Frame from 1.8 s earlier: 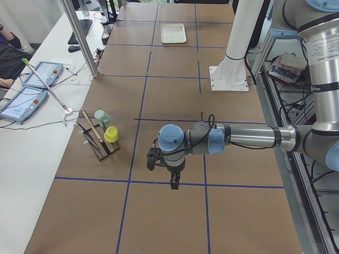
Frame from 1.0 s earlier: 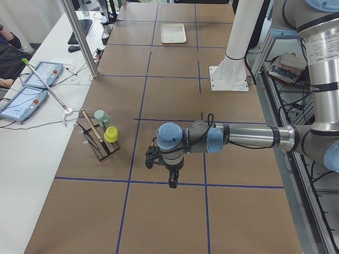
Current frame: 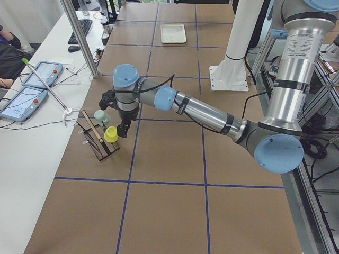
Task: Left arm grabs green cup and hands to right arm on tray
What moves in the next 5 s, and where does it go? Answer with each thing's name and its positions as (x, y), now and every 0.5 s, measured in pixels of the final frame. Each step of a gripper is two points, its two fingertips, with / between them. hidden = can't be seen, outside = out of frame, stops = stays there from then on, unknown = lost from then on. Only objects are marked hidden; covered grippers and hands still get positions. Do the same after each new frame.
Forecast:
pale green cup: (102, 117) (102, 117) (102, 117) (102, 117) (102, 117) (102, 117) (102, 113) (102, 105) (107, 95) (125, 83) hidden
robot's left gripper: (126, 137)/(134, 122) (117, 117)/(125, 104) (102, 115)/(109, 102) (98, 116)/(104, 104) (98, 121)/(104, 109) (99, 123)/(105, 112) (100, 119)/(103, 111) (97, 112)/(100, 103) (104, 99)/(106, 89) (123, 88)/(124, 78) (148, 74)/(146, 64)
robot's right gripper: (176, 4)/outside (176, 4)/outside (176, 4)/outside (176, 4)/outside (176, 4)/outside (176, 4)/outside (176, 4)/outside (176, 4)/outside (176, 4)/(174, 0) (170, 9)/(169, 6) (165, 20)/(165, 19)

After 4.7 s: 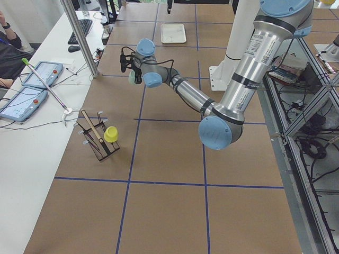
pale green cup: (133, 77) hidden hidden hidden hidden hidden hidden (184, 38) stops
robot's left gripper: (135, 82)/(134, 73) (154, 68)/(152, 58) (169, 58)/(166, 48) (179, 51)/(177, 41) (184, 46)/(182, 36) (185, 44)/(183, 34) (186, 44)/(184, 34) (186, 44)/(184, 34) (186, 43)/(184, 33) (187, 42)/(184, 32) (186, 45)/(182, 32)
robot's right gripper: (168, 14)/(167, 12) (165, 23)/(166, 25) (172, 21)/(172, 28) (184, 20)/(183, 32) (186, 21)/(185, 34) (186, 21)/(185, 35) (183, 23)/(183, 37) (182, 25)/(182, 36) (182, 29)/(182, 34) stops

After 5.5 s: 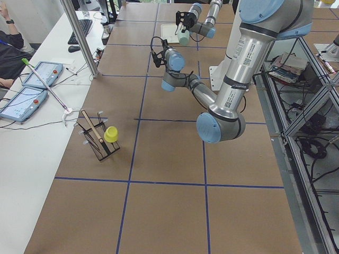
pale green cup: (183, 38) (174, 39) (165, 41) (161, 34) (161, 24) (163, 22) (166, 20) (167, 25) (168, 28) stops
robot's left gripper: (167, 55)/(163, 41) (147, 77)/(143, 63) (138, 101)/(138, 88) (141, 121)/(146, 108) (151, 151)/(157, 135) (170, 176)/(173, 157) stops
robot's right gripper: (182, 32)/(182, 33) (172, 43)/(172, 43) (161, 46)/(161, 46) (159, 37)/(159, 37) (161, 23)/(161, 22) (164, 19)/(164, 19) (165, 22)/(165, 22) (168, 24)/(168, 24) (169, 26)/(168, 22) (170, 24)/(169, 19) (172, 11)/(170, 7)

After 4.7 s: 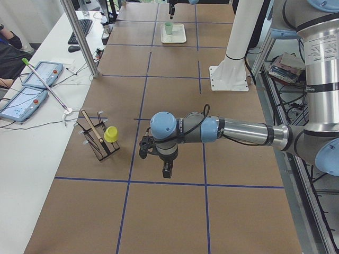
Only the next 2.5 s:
robot's left gripper: (169, 174)/(172, 156) (171, 177)/(173, 158) (173, 179)/(175, 161) (175, 181)/(176, 162) stops
robot's right gripper: (170, 19)/(169, 14) (174, 6)/(173, 1) (177, 4)/outside stops

